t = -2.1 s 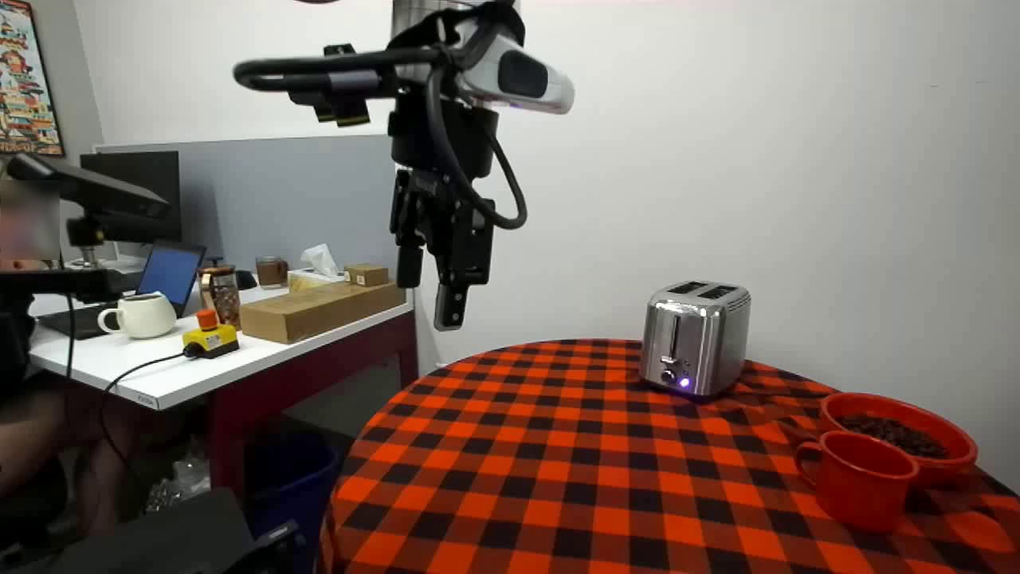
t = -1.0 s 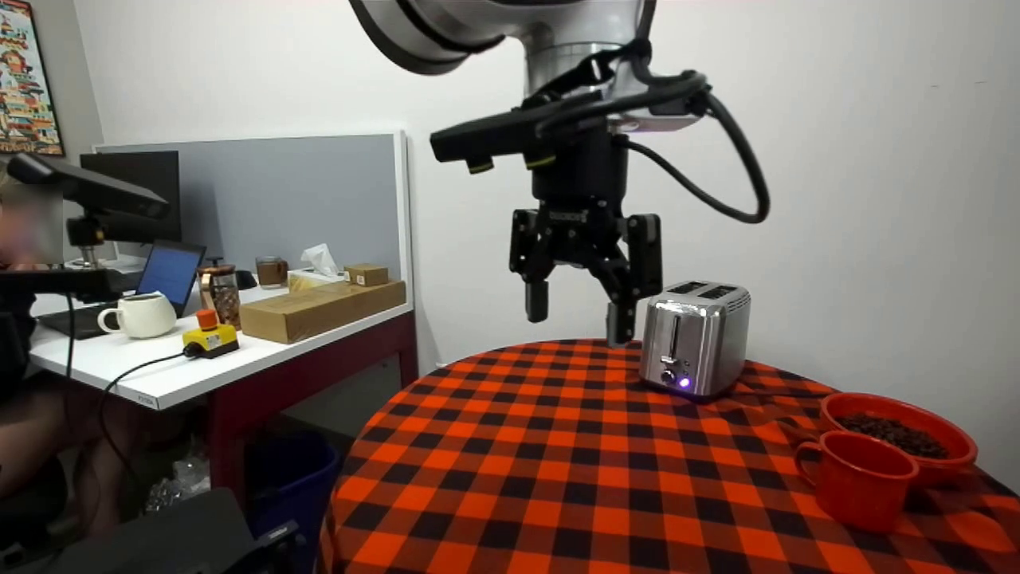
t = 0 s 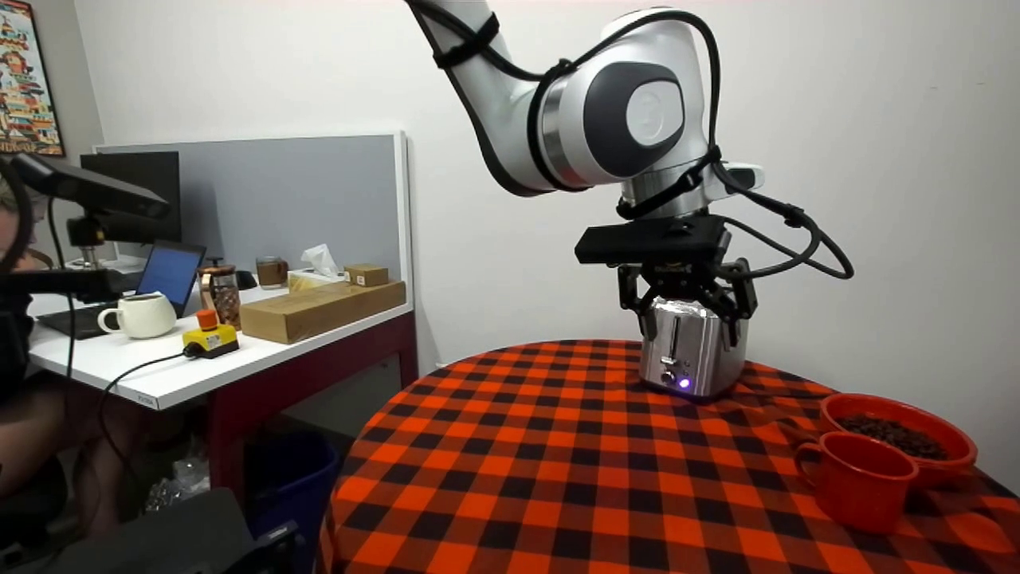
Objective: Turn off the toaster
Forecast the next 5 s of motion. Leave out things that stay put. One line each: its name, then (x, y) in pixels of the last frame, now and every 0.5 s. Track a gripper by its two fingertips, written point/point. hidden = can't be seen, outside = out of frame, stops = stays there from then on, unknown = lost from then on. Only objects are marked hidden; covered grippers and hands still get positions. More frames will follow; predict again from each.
gripper: (726, 348)/(654, 340) (726, 346)/(654, 338) (687, 369)/(623, 352) (687, 396)/(625, 378) (725, 394)/(661, 389) (742, 394)/(681, 392) (748, 399)/(689, 397) stops

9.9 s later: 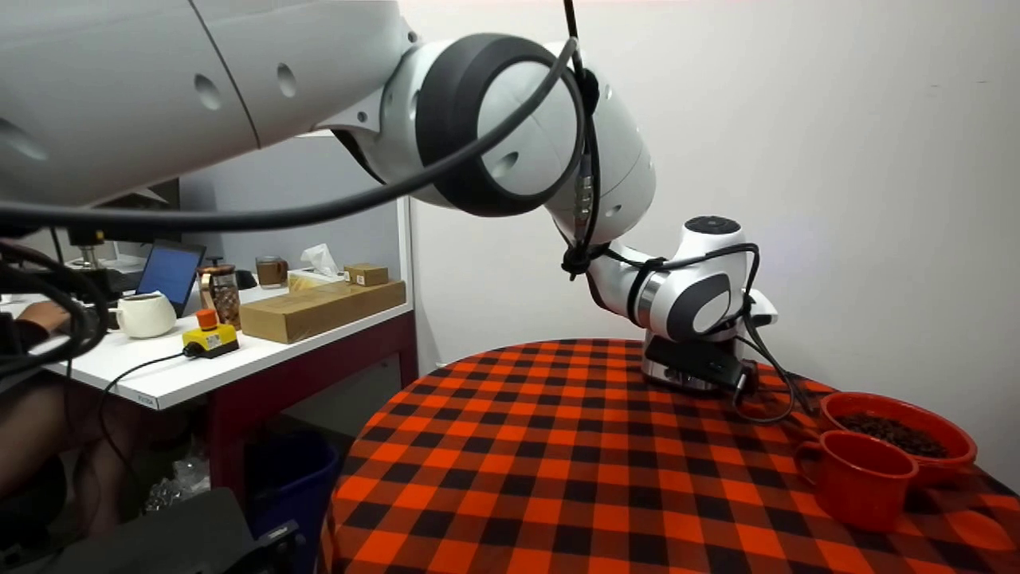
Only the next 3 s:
gripper: (734, 405)/(686, 386) (734, 406)/(687, 386) (726, 396)/(679, 376) (697, 365)/(650, 345) (662, 340)/(616, 323) (642, 321)/(591, 311) (631, 293)/(572, 292)

